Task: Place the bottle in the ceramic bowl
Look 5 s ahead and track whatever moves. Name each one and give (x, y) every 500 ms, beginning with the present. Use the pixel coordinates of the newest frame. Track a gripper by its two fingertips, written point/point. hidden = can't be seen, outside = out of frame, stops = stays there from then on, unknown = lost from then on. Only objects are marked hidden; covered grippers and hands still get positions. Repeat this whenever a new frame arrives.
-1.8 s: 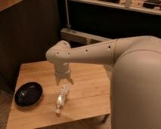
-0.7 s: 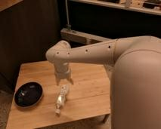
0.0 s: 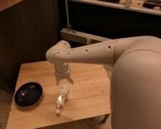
robot's right gripper: (57, 83)/(72, 82) (57, 83)/(72, 82) (57, 83)/(72, 82) (57, 83)/(72, 82) (57, 83)/(72, 82) (57, 83)/(72, 82) (57, 83)/(72, 82) (57, 83)/(72, 82) (59, 77)/(74, 78) (59, 75)/(74, 78) (60, 88)/(76, 91)

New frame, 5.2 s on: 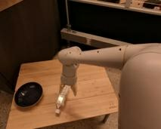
robot's right gripper: (60, 91)/(76, 94) (55, 88)/(70, 90) (54, 87)/(68, 89) (58, 86)/(71, 87) (57, 88)/(70, 89) (56, 89)/(69, 90) (54, 87)/(68, 87) (54, 92)/(69, 91) (55, 96)/(70, 95) (54, 96)/(68, 96) (54, 96)/(68, 96)

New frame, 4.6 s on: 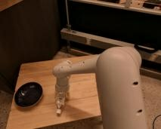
clear plastic bottle: (61, 98) (61, 98) (61, 98) (61, 98) (61, 98) (61, 98) (61, 98) (62, 99) (62, 99) (62, 99) (57, 97)
robot's right gripper: (54, 96)/(68, 96) (54, 96)/(68, 96) (54, 96)/(68, 96) (54, 96)/(68, 96) (54, 96)/(68, 96) (54, 96)/(68, 96) (54, 96)/(68, 96) (55, 96)/(67, 96) (56, 97)/(66, 96) (60, 97)/(65, 97) (59, 95)/(60, 95)

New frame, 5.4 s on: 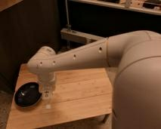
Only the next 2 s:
clear plastic bottle: (47, 92) (30, 86) (29, 85) (31, 86) (31, 86)
robot's right gripper: (49, 89)/(50, 89) (31, 81)/(33, 81) (22, 83)/(33, 78) (18, 85)/(38, 76) (17, 85)/(36, 76)

